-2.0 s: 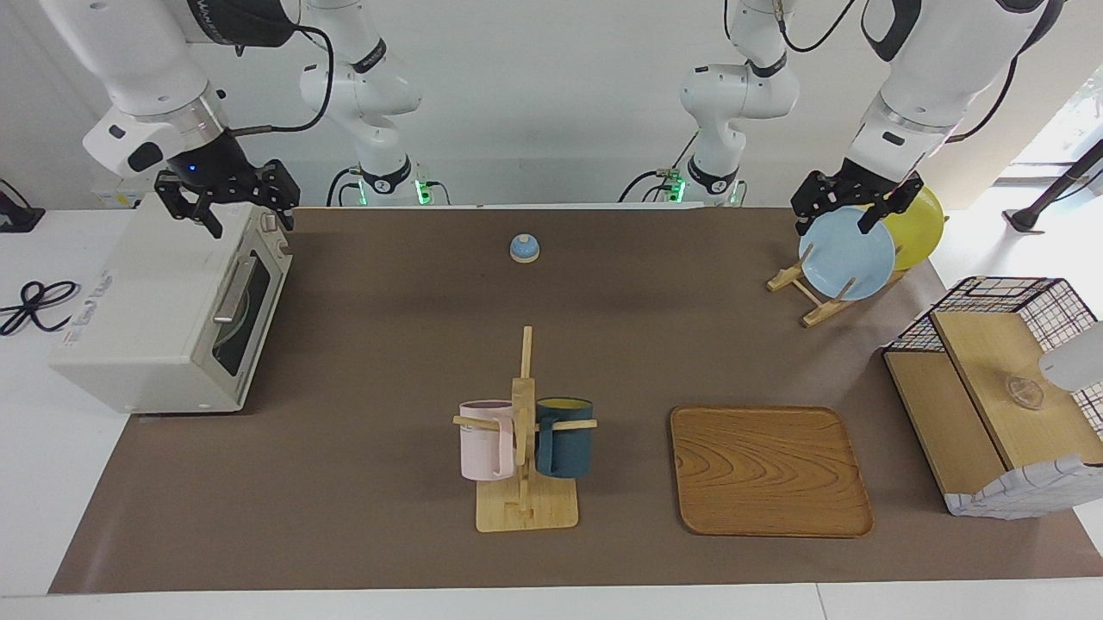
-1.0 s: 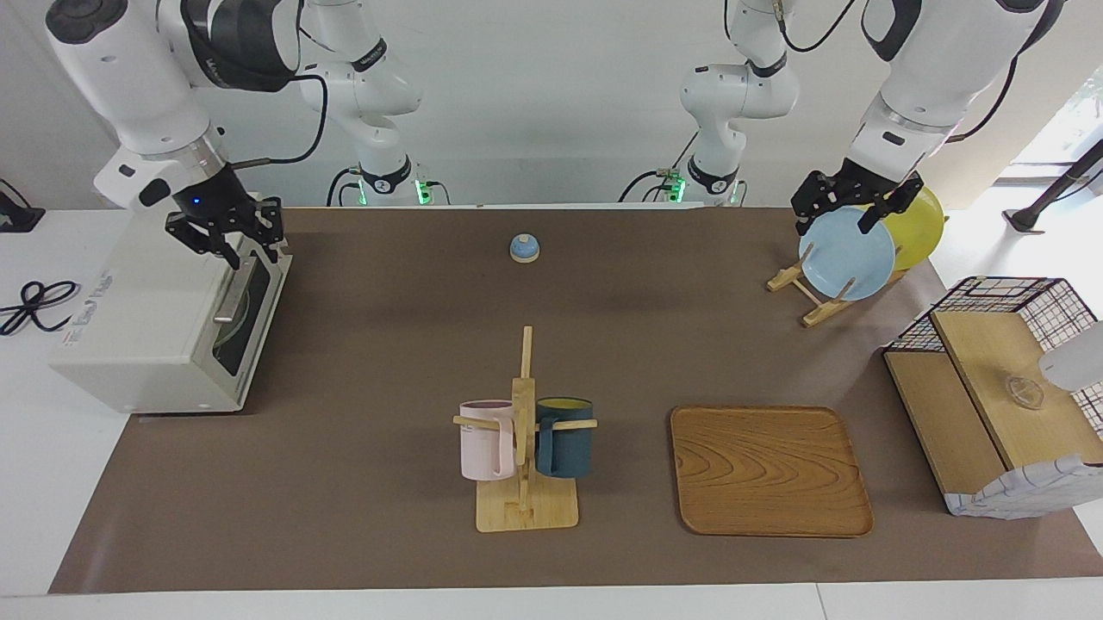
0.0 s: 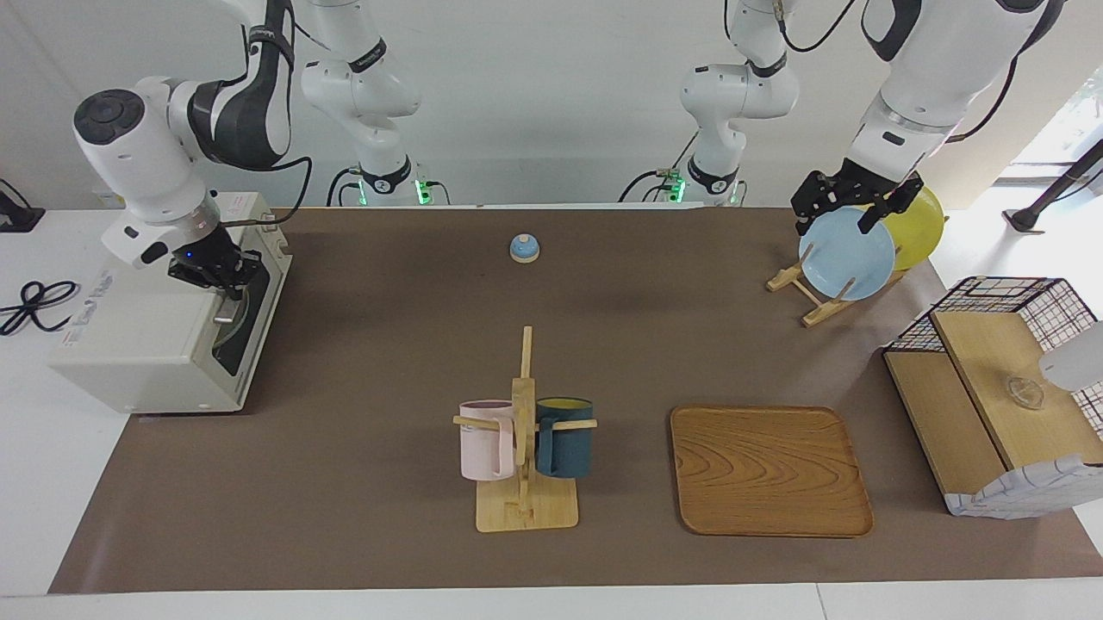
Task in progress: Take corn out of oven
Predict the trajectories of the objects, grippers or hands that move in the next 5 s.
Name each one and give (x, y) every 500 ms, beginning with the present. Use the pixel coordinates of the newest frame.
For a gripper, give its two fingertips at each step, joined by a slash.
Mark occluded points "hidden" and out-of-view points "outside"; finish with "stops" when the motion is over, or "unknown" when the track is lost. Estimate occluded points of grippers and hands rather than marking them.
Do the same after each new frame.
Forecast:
toaster oven door: (250, 313) (250, 313) (258, 313) (280, 320) (297, 331) (303, 339) stops
robot's right gripper: (236, 296)/(236, 296) (237, 296)/(237, 296) (267, 303)/(268, 303) (316, 324)/(316, 324) (344, 348)/(345, 347) (351, 359)/(351, 359) (393, 358)/(394, 358) (319, 306)/(324, 306) (303, 315)/(320, 315) (295, 316)/(312, 316) (291, 319)/(308, 318)

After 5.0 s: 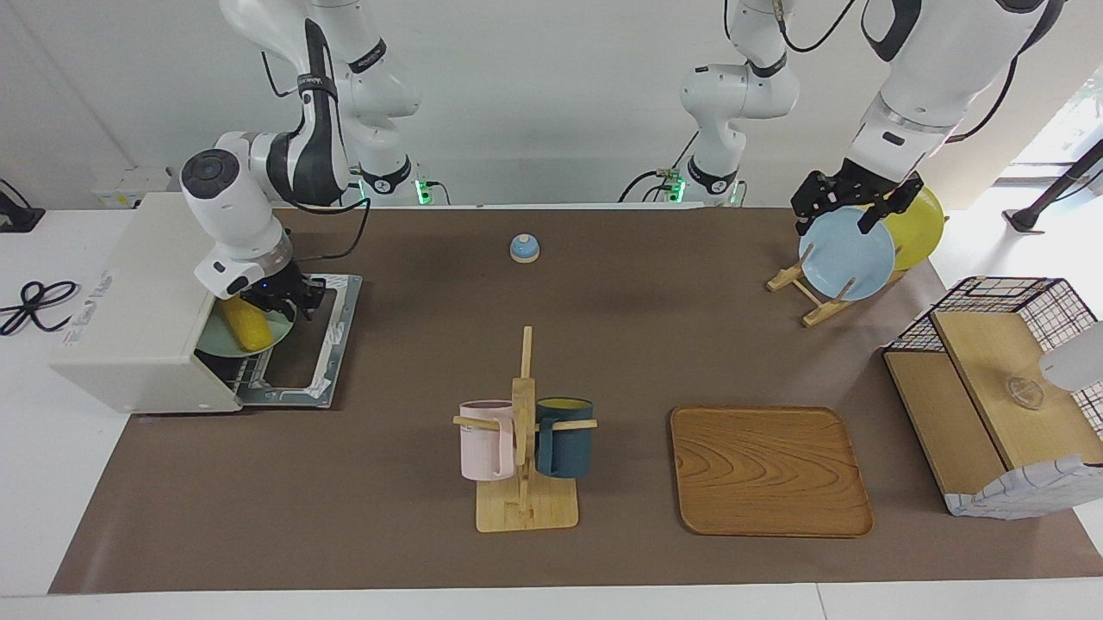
light green plate: (246, 315) (246, 315) (246, 315) (246, 315) (255, 323) (329, 321) (459, 308) (518, 322) (531, 326) stops
yellow corn cob: (245, 312) (245, 312) (246, 315) (246, 315) (257, 322) (316, 321) (446, 308) (504, 320) (521, 323) stops
robot's left gripper: (805, 231)/(863, 228) (805, 231)/(863, 228) (805, 231)/(863, 228) (805, 231)/(863, 228) (805, 231)/(863, 228) (805, 231)/(863, 228) (805, 231)/(863, 228) (805, 231)/(863, 228) (805, 231)/(863, 228) (793, 235)/(851, 233) (668, 248)/(722, 249)
robot's right gripper: (291, 319)/(308, 318) (289, 316)/(307, 315) (285, 314)/(302, 313) (286, 315)/(301, 314) (297, 315)/(300, 315) (372, 304)/(373, 304) (503, 297)/(504, 297) (569, 331)/(570, 331) (568, 324)/(587, 328) (477, 320)/(499, 323) (391, 338)/(391, 338)

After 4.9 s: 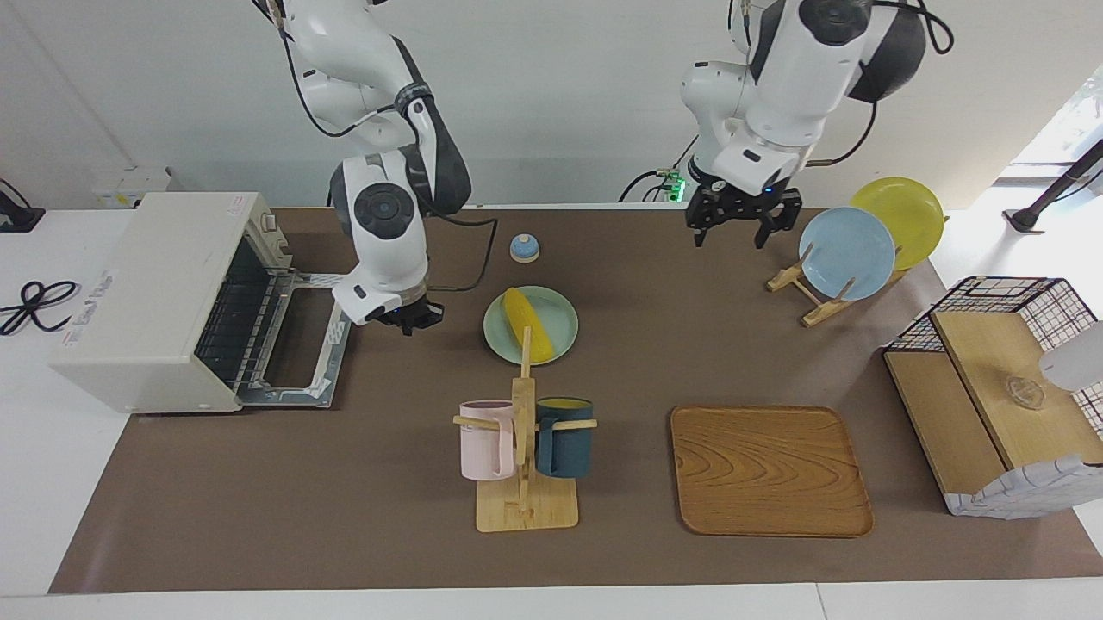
toaster oven door: (303, 339) (303, 339) (303, 339) (303, 339) (300, 335) (279, 322) (253, 313) stops
yellow corn cob: (527, 325) (527, 325) (527, 325) (529, 327) (547, 331) (630, 353) (739, 400) (776, 447) (777, 467) stops
robot's left gripper: (706, 244)/(762, 245) (582, 271)/(632, 273) (521, 320)/(566, 317) (509, 339)/(549, 333) (524, 343)/(549, 338) (621, 366)/(648, 359) (739, 413)/(768, 408) (771, 462)/(801, 459) (766, 484)/(795, 482) (763, 481)/(809, 480) (799, 416)/(853, 413)
robot's right gripper: (408, 332)/(408, 332) (369, 343)/(370, 343) (358, 345)/(358, 345) (355, 343)/(356, 343) (350, 341)/(351, 341) (303, 305)/(304, 305) (246, 288)/(247, 288) (249, 276)/(249, 276) (241, 264)/(244, 263) (227, 245)/(274, 239) (234, 244)/(293, 233)

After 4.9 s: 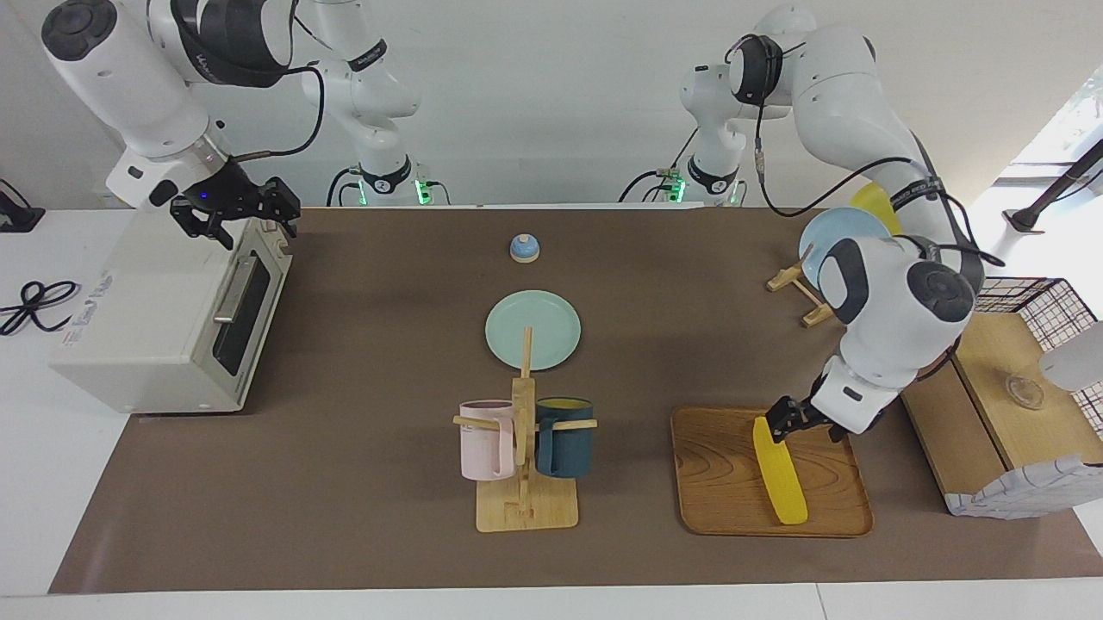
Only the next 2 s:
robot's left gripper: (781, 439)/(834, 438) (833, 317)/(889, 314) (846, 223)/(900, 219) (823, 214)/(875, 212) (819, 235)/(873, 232)

